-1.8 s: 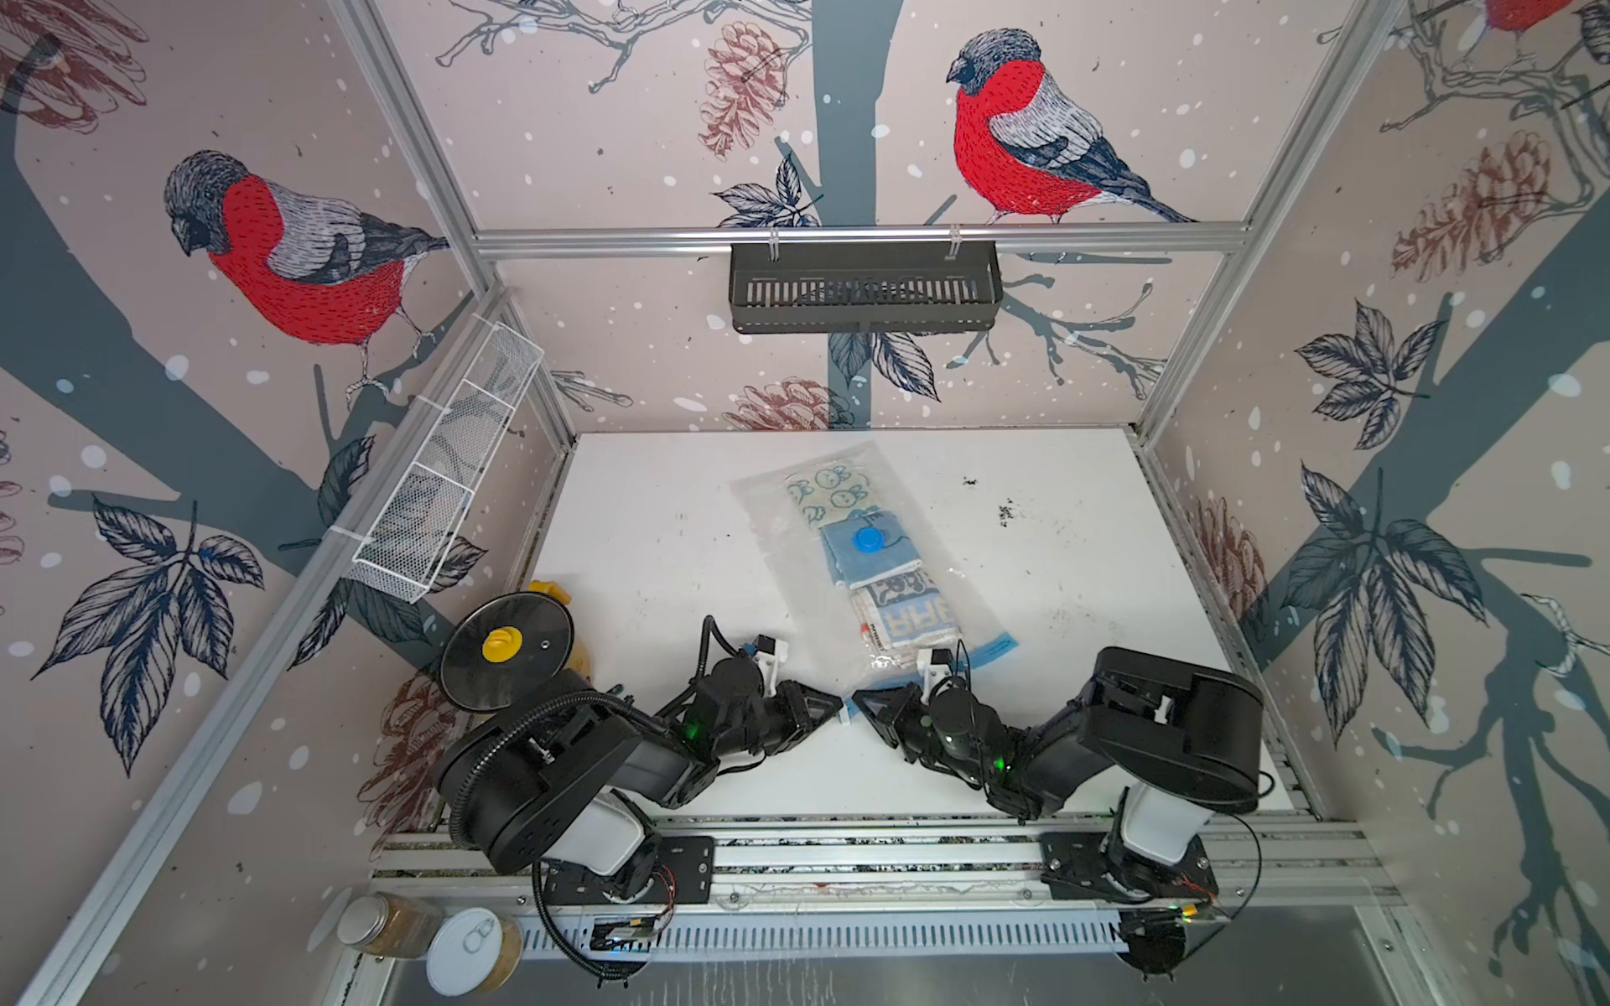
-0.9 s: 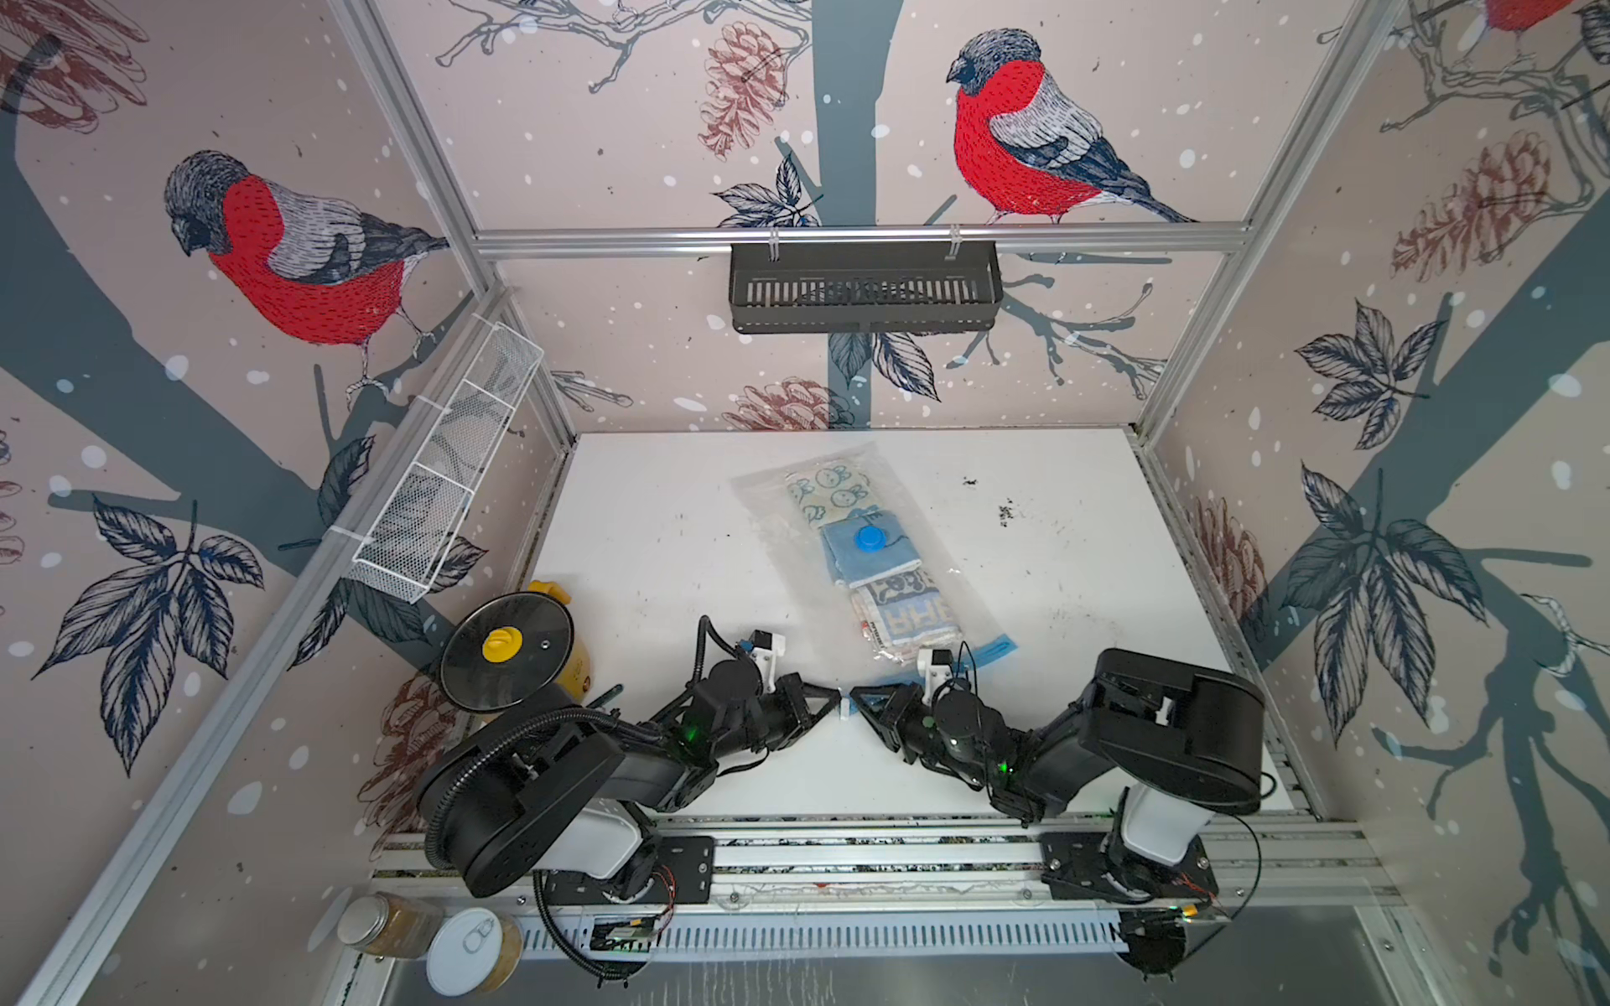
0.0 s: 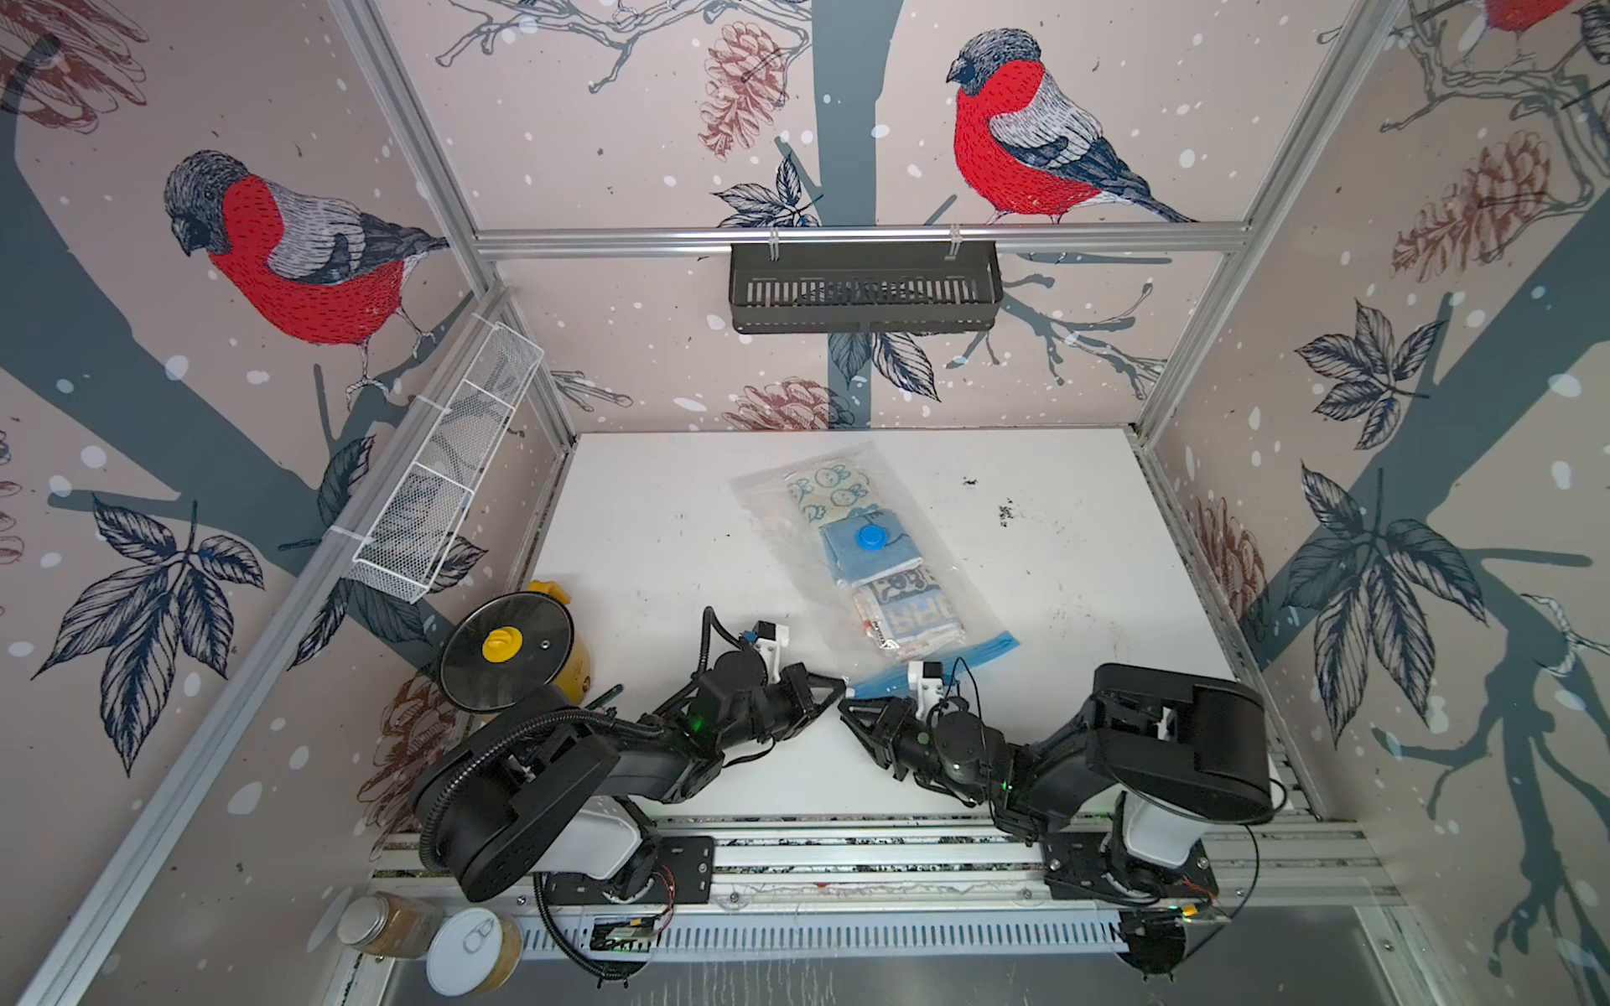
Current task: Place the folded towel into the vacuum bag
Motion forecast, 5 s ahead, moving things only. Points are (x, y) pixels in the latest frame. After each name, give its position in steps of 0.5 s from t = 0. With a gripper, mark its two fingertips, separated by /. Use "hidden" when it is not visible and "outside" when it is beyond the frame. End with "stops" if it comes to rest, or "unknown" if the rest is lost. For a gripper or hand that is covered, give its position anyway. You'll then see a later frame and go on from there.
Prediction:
robot's right gripper: (840, 705)/(844, 714) (842, 707)/(843, 710) (857, 704)/(858, 706) (859, 696)/(863, 710) (869, 690)/(873, 703) (871, 690)/(875, 702) (860, 708)/(866, 723) (861, 715)/(864, 732) (854, 707)/(856, 721) stops

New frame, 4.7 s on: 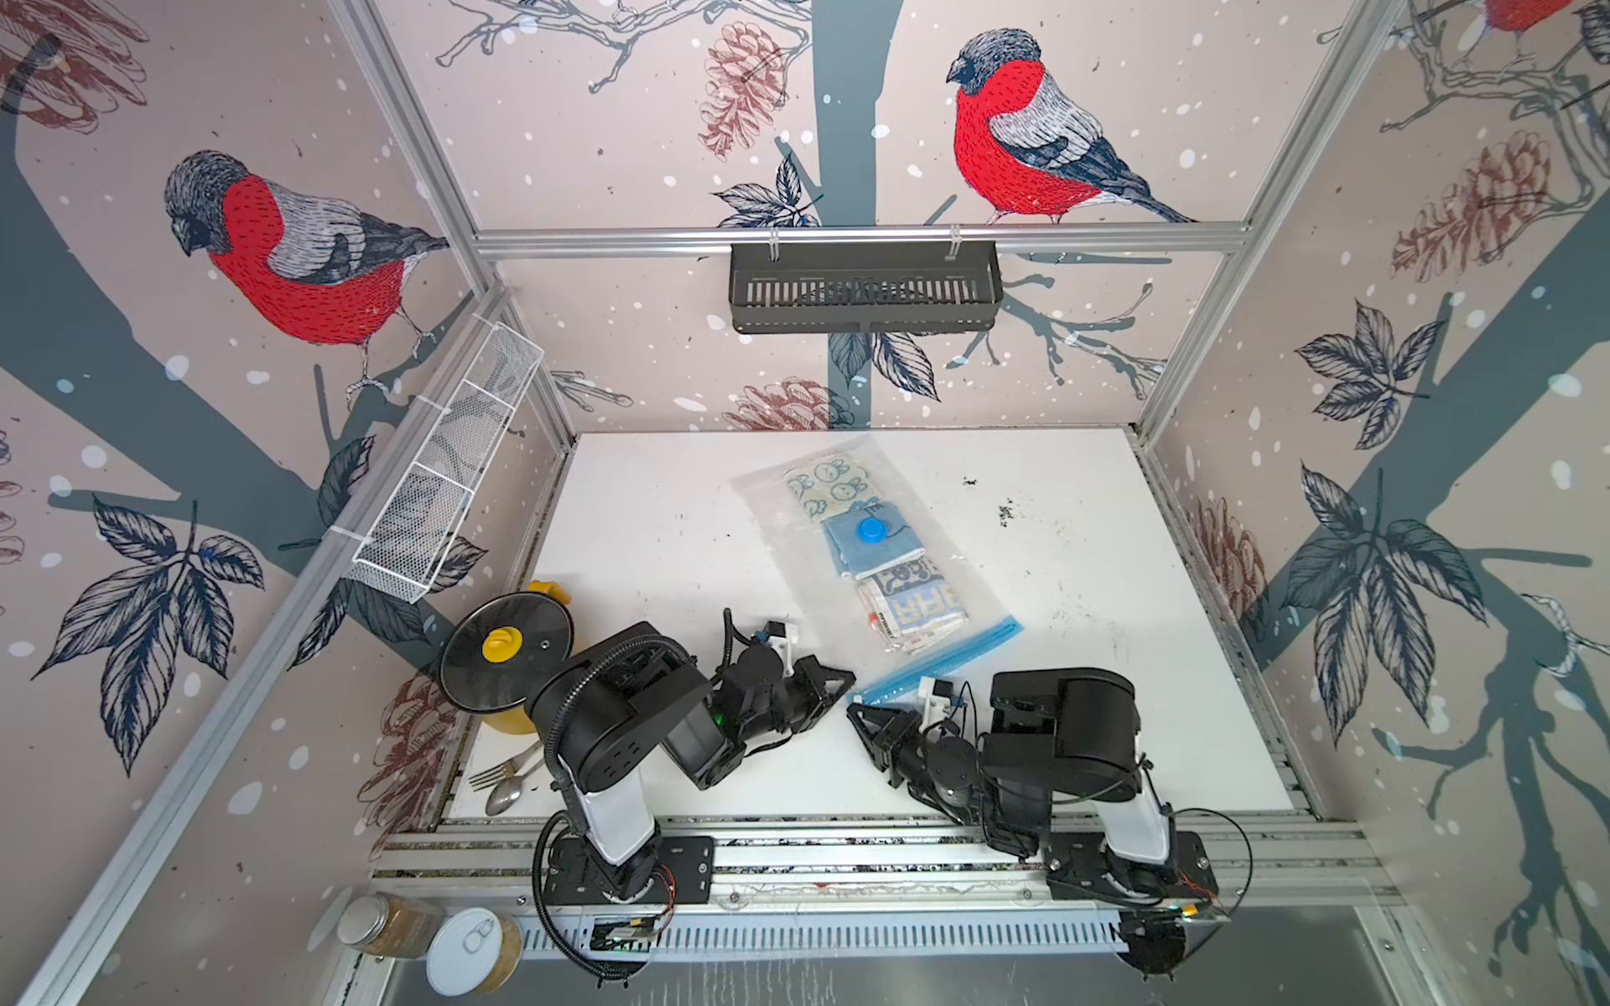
robot's left gripper: (852, 678)/(853, 677) (840, 686)/(840, 686) (838, 693)/(849, 680) (850, 689)/(853, 685) (852, 688)/(852, 688) (848, 687)/(849, 687) (844, 682)/(844, 682) (842, 687)/(842, 686) (838, 684)/(838, 683) (829, 686)/(837, 680) (814, 698)/(826, 688)
robot's right gripper: (851, 712)/(852, 716) (853, 717)/(854, 719) (849, 712)/(850, 715) (843, 709)/(844, 712) (852, 711)/(852, 713) (854, 703)/(855, 707) (860, 699)/(864, 708) (849, 698)/(855, 710) (865, 686)/(871, 696) (865, 684)/(865, 685) (852, 692)/(852, 692)

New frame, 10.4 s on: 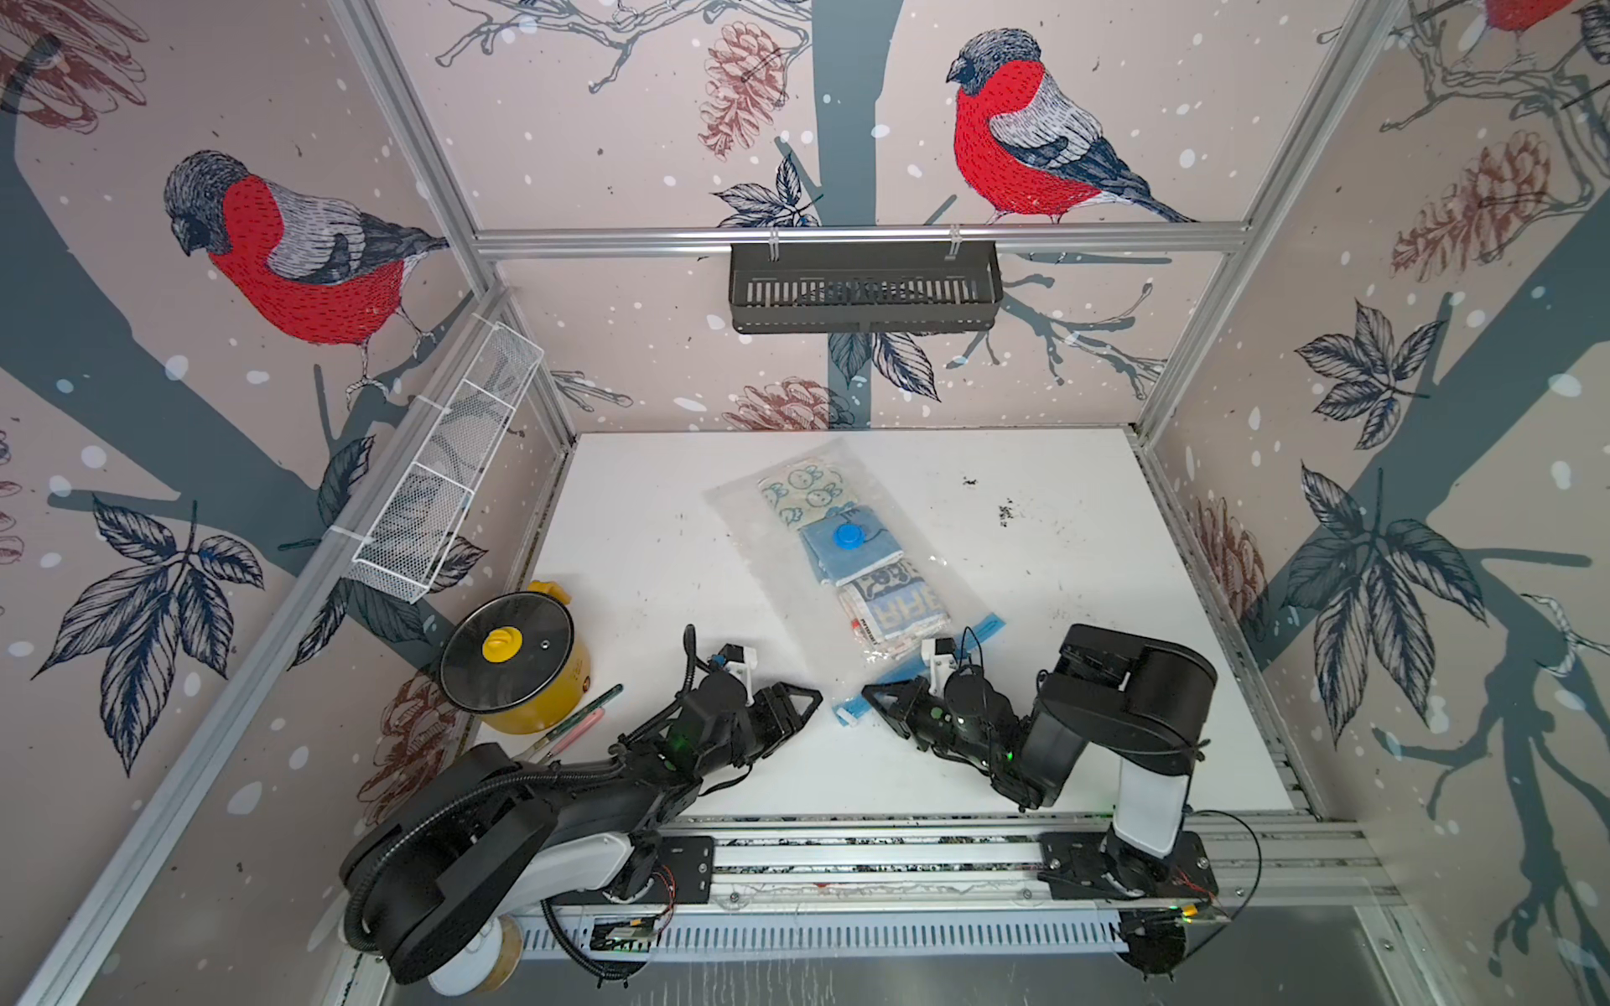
robot's left gripper: (800, 714)/(820, 697) (836, 706)/(849, 695) (849, 700)/(851, 698) (852, 698)/(855, 696) (858, 691)/(860, 689) (859, 691)/(861, 689) (857, 689)/(859, 687) stops

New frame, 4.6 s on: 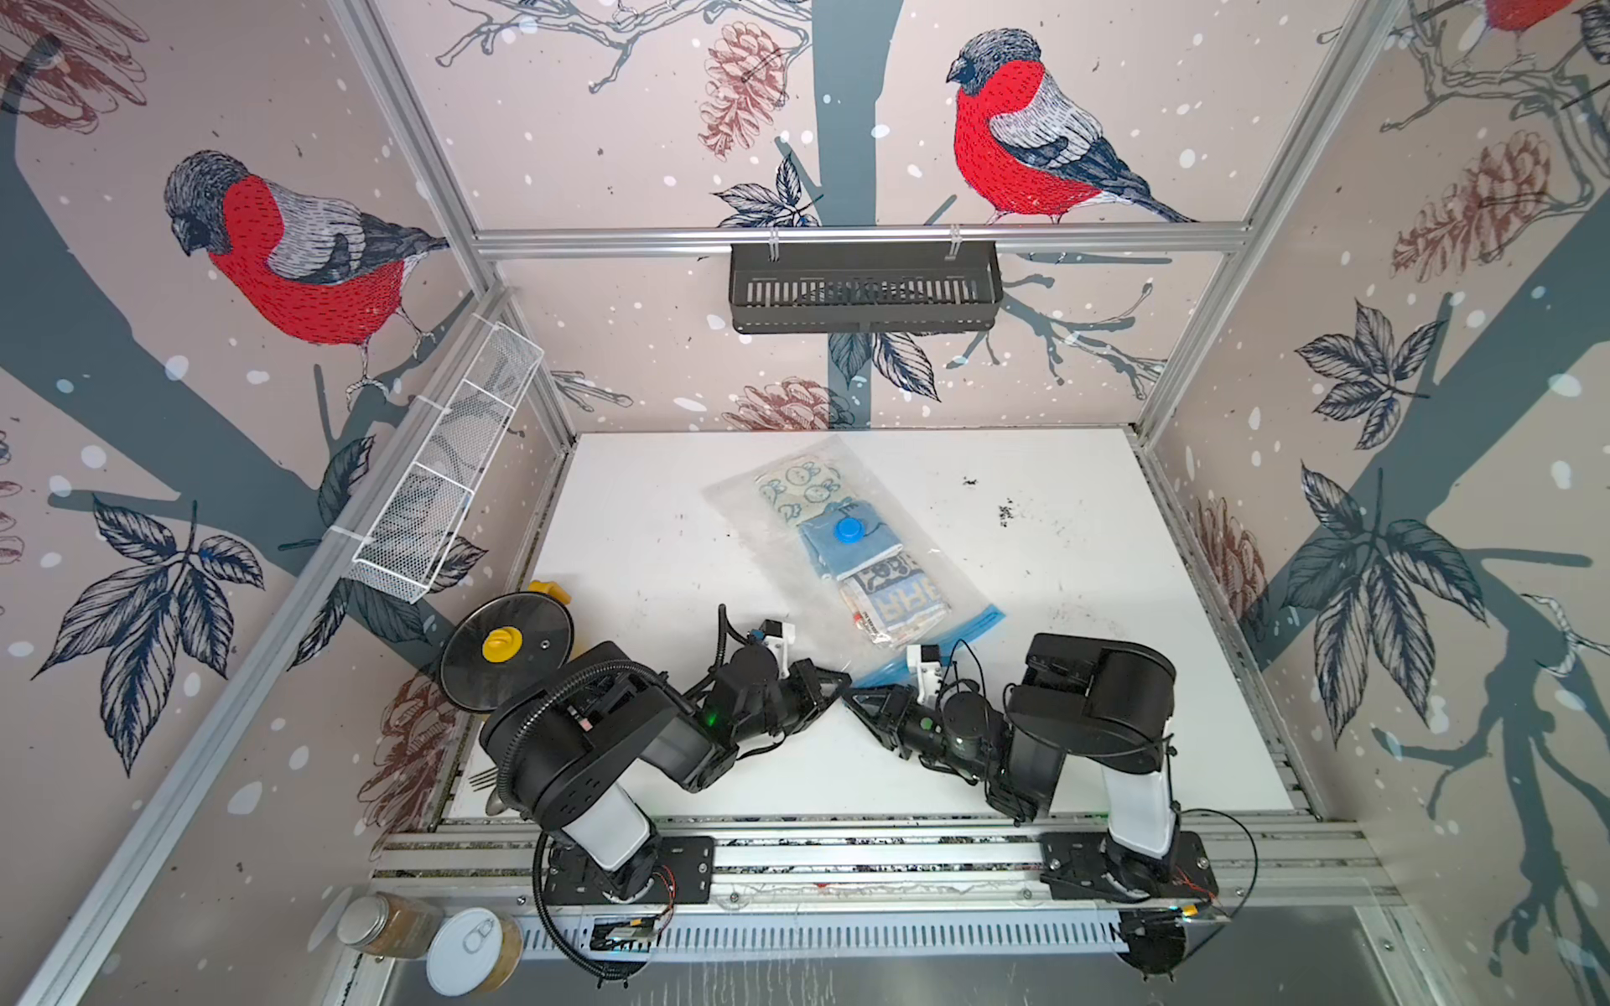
robot's left gripper: (849, 683)/(851, 681) (848, 682)/(850, 680) (849, 683)/(850, 681) (846, 686)/(857, 674) (856, 678)/(861, 672) (859, 678)/(860, 677) (860, 678)/(860, 678) (859, 675)/(859, 675) (858, 671)/(858, 671) (851, 669)/(853, 667) (835, 658)/(863, 632)
robot's right gripper: (843, 695)/(846, 701) (844, 694)/(845, 697) (848, 696)/(850, 699) (858, 692)/(859, 694) (857, 695)/(858, 697) (859, 687)/(861, 695) (855, 685)/(857, 688) (860, 684)/(860, 685) (871, 669)/(872, 671) stops

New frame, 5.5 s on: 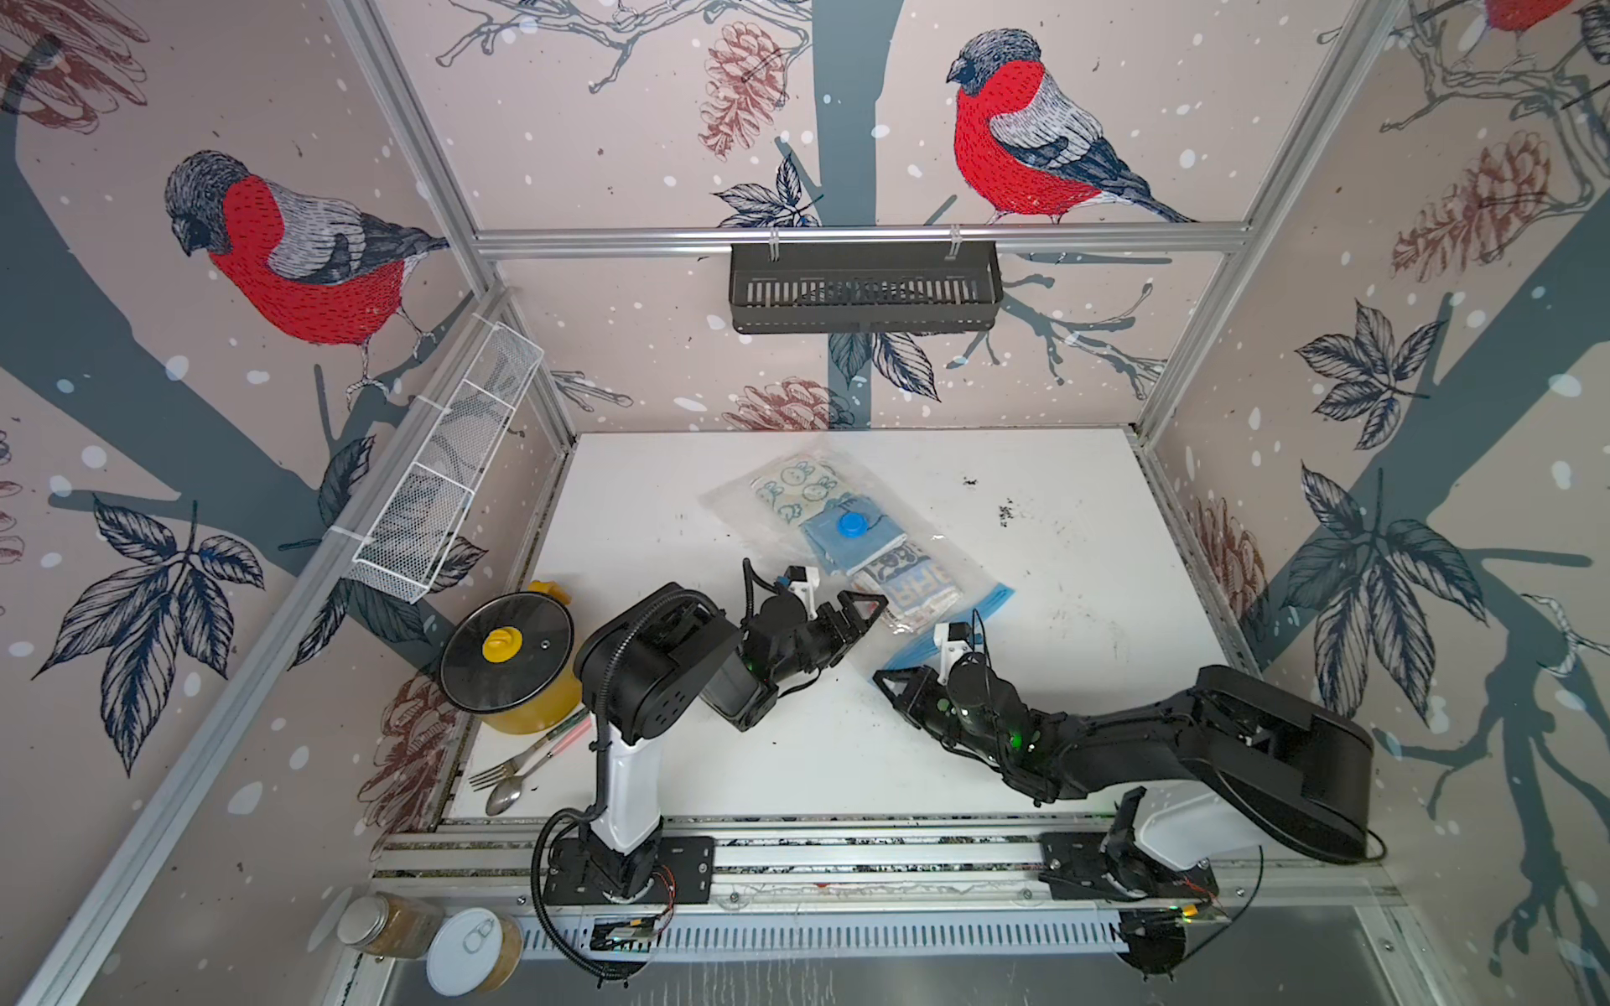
robot's left gripper: (863, 627)/(886, 602) (890, 617)/(890, 617) (882, 625)/(882, 624) (879, 626)/(882, 622) (864, 632)/(882, 613) (828, 694)/(849, 679) (808, 698)/(831, 682) (794, 686)/(817, 669) (818, 714)/(835, 699) (829, 710)/(840, 699) (839, 696)/(842, 693)
robot's right gripper: (876, 677)/(877, 678) (884, 681)/(885, 682) (901, 671)/(904, 674) (900, 671)/(908, 679) (905, 661)/(906, 662) (892, 671)/(893, 672) (862, 676)/(865, 679) (875, 645)/(878, 648) (865, 658)/(867, 661) (857, 661)/(859, 663) (852, 664)/(853, 667)

